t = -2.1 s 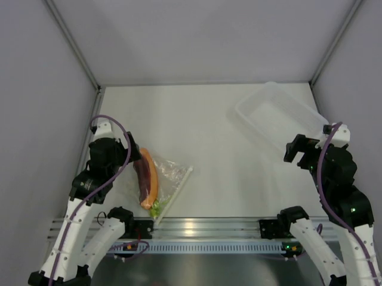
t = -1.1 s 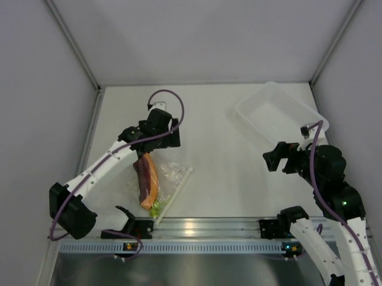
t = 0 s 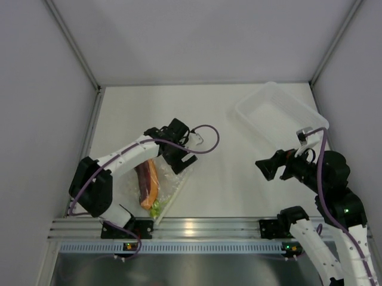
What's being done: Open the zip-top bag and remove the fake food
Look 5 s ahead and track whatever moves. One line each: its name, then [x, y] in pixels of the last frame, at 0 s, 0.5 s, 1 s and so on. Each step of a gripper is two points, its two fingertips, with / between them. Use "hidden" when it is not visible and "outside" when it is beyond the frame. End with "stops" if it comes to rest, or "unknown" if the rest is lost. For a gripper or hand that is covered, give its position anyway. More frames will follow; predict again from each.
clear zip-top bag: [156, 184] [157, 184] [168, 177] [193, 165] [202, 168] [205, 165] [210, 169] [221, 178] [227, 178] stops
orange and dark red fake meat slab: [147, 178] [151, 179] [162, 175] [186, 166] [194, 170] [199, 168] [205, 174] [217, 183] [222, 184] stops
green fake celery stalk: [153, 194] [159, 193] [175, 185] [206, 166] [212, 176] [217, 172] [225, 174] [239, 179] [243, 178] stops
robot's left gripper: [170, 156]/[180, 172] [175, 171]/[175, 171] [181, 155]/[181, 155] [195, 144]/[195, 144] [201, 149]/[201, 149] [204, 144]/[204, 144] [197, 140]/[201, 162] [205, 138]/[204, 162] [208, 148]/[207, 158] [209, 148]/[208, 161] [210, 151]/[210, 153]
robot's right gripper: [256, 161]/[276, 155] [254, 164]/[273, 157] [246, 163]/[261, 158] [217, 167]/[224, 161] [212, 159]/[220, 152] [206, 153]/[206, 153] [214, 155]/[214, 154] [222, 165]/[222, 165] stops

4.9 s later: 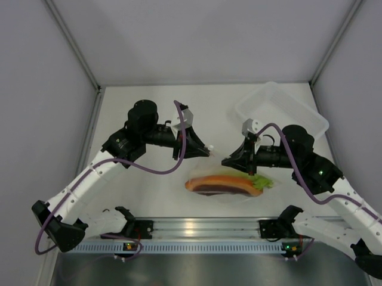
clear zip-top bag: [227, 178] [226, 177] [216, 176] [223, 176] [220, 175] [216, 175] [219, 175] [214, 165] [204, 154] [197, 153] [196, 154]
orange and dark red fake meat slab: [223, 185] [222, 182] [209, 178] [219, 180] [215, 180] [211, 179] [213, 180] [210, 171] [203, 163] [196, 160] [193, 158]
green fake celery stalk: [245, 178] [244, 177] [232, 176] [240, 172] [237, 174] [233, 175] [236, 174] [231, 168] [220, 161] [210, 156] [207, 159]
robot's left gripper: [210, 151]/[210, 154] [211, 152]/[211, 152] [211, 153]/[211, 153] [211, 153]/[211, 153] [211, 153]/[211, 153] [211, 152]/[211, 152] [211, 152]/[211, 152] [210, 141]/[210, 141] [185, 118]/[185, 118] [176, 120]/[176, 120] [192, 128]/[192, 128]
robot's right gripper: [222, 162]/[222, 162] [221, 162]/[221, 162] [218, 156]/[219, 153] [211, 154]/[212, 147] [207, 153]/[207, 148] [208, 153]/[210, 144] [209, 148]/[209, 147] [214, 148]/[215, 147] [226, 154]/[227, 153] [228, 162]/[229, 161] [222, 175]/[226, 168]

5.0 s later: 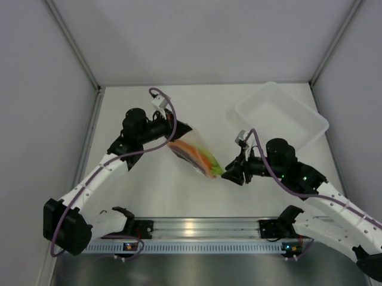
clear zip-top bag: [196, 153] [206, 166] [205, 166] [206, 166] [206, 166] [205, 166] [206, 160] [212, 159] stops
orange and dark red fake meat slab: [192, 157] [201, 169] [199, 168] [199, 168] [199, 168] [199, 168] [200, 165] [204, 163] stops
green fake celery stalk: [207, 159] [217, 174] [216, 173] [215, 174] [216, 174] [217, 174] [217, 168] [219, 166] [215, 167] [214, 166] [212, 167]
robot's left gripper: [191, 127]/[191, 127] [199, 138]/[199, 138] [200, 140]/[200, 140] [200, 141]/[200, 141] [201, 141]/[201, 141] [201, 142]/[201, 142] [198, 122]/[205, 127] [202, 140]/[218, 144] [206, 146]/[207, 146] [202, 142]/[202, 142] [204, 148]/[204, 148]
robot's right gripper: [222, 175]/[225, 168] [221, 162]/[228, 155] [218, 159]/[224, 152] [216, 163]/[222, 155] [214, 163]/[219, 156] [213, 160]/[216, 156] [216, 150]/[216, 150] [218, 145]/[218, 145] [218, 145]/[218, 145] [234, 153]/[234, 153] [231, 159]/[233, 159]

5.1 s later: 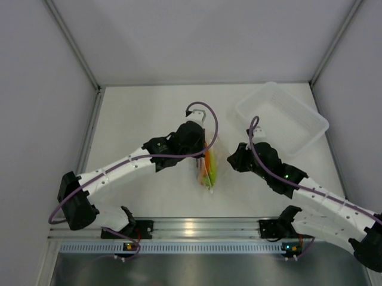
clear zip-top bag: [211, 161] [209, 162] [212, 165] [213, 168] [213, 169] [213, 169] [212, 169] [210, 166] [203, 165] [188, 156] [183, 152]
orange and dark red fake meat slab: [205, 163] [205, 164] [209, 166] [209, 168] [208, 168] [207, 168] [207, 167] [208, 163] [208, 159] [209, 170] [235, 143]
green fake celery stalk: [211, 167] [212, 169] [216, 173] [217, 176] [216, 177] [216, 177] [215, 176] [215, 173] [203, 174] [190, 166] [182, 159]
robot's left gripper: [204, 148]/[204, 148] [208, 148]/[208, 148] [212, 151]/[212, 151] [212, 157]/[212, 157] [210, 160]/[210, 160] [209, 160]/[209, 160] [209, 160]/[209, 160] [205, 160]/[205, 160] [200, 156]/[200, 156] [181, 147]/[181, 147] [171, 141]/[171, 141]
robot's right gripper: [228, 158]/[231, 158] [214, 154]/[216, 154] [214, 157]/[216, 157] [211, 163]/[215, 163] [207, 164]/[215, 164] [208, 170]/[216, 170] [205, 170]/[211, 169] [206, 164]/[210, 163] [210, 162]/[215, 161] [216, 175]/[220, 173] [246, 135]/[250, 134]

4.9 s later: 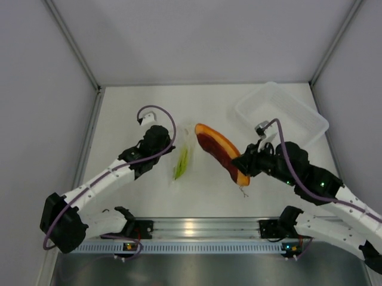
clear zip-top bag: [182, 152] [184, 153] [188, 154] [189, 154] [195, 158] [196, 161] [190, 163] [187, 166] [186, 167] [185, 167] [182, 166]
orange and dark red fake meat slab: [221, 153] [273, 114] [275, 109] [272, 121] stops
green fake celery stalk: [181, 160] [183, 158] [187, 159] [189, 159] [199, 164] [199, 168] [194, 171] [189, 176] [187, 177] [187, 176] [185, 174]
robot's left gripper: [171, 141]/[171, 141] [181, 142]/[181, 142] [186, 143]/[186, 143] [187, 141]/[187, 141] [193, 143]/[193, 143] [198, 146]/[198, 146] [191, 152]/[191, 152] [184, 159]/[184, 159] [181, 159]/[181, 159] [181, 159]/[181, 159] [179, 157]/[179, 157]
robot's right gripper: [232, 159]/[236, 157] [276, 117]/[280, 118] [276, 110]/[287, 113] [240, 117]/[259, 117] [195, 147]/[202, 146] [201, 160]/[208, 159] [191, 171]/[202, 169] [188, 181]/[196, 179] [190, 182]/[196, 180] [186, 178]/[195, 176] [184, 179]/[189, 178]

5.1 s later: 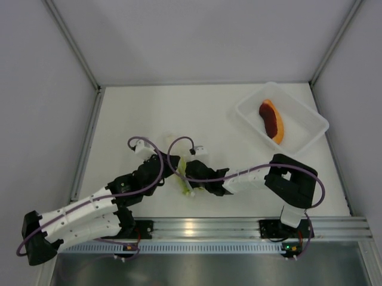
clear zip-top bag: [181, 166] [184, 166] [182, 155] [192, 155] [188, 146] [193, 155] [200, 162] [193, 160] [188, 159] stops
green fake celery stalk: [185, 174] [190, 170] [192, 156] [198, 157] [199, 157] [203, 161] [203, 169] [198, 166] [194, 164] stops
robot's left gripper: [178, 157]/[178, 157] [175, 158]/[175, 158] [184, 161]/[184, 161] [187, 163]/[187, 163] [182, 161]/[182, 161] [174, 160]/[174, 160] [188, 165]/[188, 165] [186, 169]/[186, 169] [184, 169]/[184, 169] [180, 167]/[180, 167] [178, 168]/[178, 168]
robot's right gripper: [186, 178]/[189, 178] [192, 172]/[193, 172] [194, 157]/[194, 157] [200, 156]/[201, 155] [196, 151]/[196, 151] [204, 159]/[205, 159] [202, 168]/[204, 167] [192, 167]/[199, 165] [186, 167]/[197, 163] [190, 165]/[192, 165] [191, 165]/[192, 164]

